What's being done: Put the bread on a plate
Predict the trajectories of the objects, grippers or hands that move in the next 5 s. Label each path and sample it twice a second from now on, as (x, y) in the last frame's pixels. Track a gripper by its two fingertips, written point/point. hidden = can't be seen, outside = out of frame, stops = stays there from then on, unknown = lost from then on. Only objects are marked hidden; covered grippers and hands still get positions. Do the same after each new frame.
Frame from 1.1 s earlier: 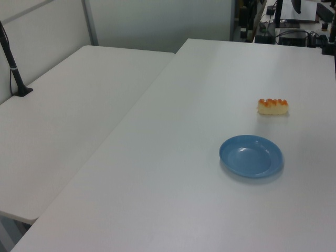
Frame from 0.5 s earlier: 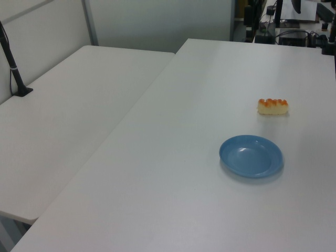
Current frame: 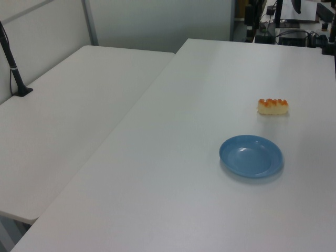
bread roll: (273, 107) (273, 107) (273, 107) (273, 107) (273, 107) (273, 107) (273, 107) (273, 107) (271, 106) (265, 98) (256, 96)
gripper: (256, 30)/(250, 37) (255, 35)/(251, 43) (261, 58)/(258, 67) (268, 75)/(269, 85) (281, 66)/(284, 76) (283, 71)/(285, 80) (274, 90)/(274, 102) (273, 99)/(273, 111) (271, 107)/(270, 114) (264, 98)/(263, 102) (253, 92)/(253, 96)

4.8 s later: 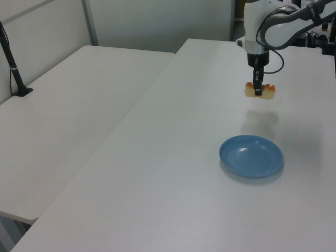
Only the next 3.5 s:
bread roll: (260, 91) (249, 106) (244, 120) (245, 151) (243, 156) stops
gripper: (258, 92)/(258, 95) (248, 107)/(247, 112) (243, 119)/(242, 126) (247, 141)/(245, 154) (244, 131)/(240, 149) (245, 75)/(239, 88) (248, 37)/(241, 47) (250, 32)/(243, 41)

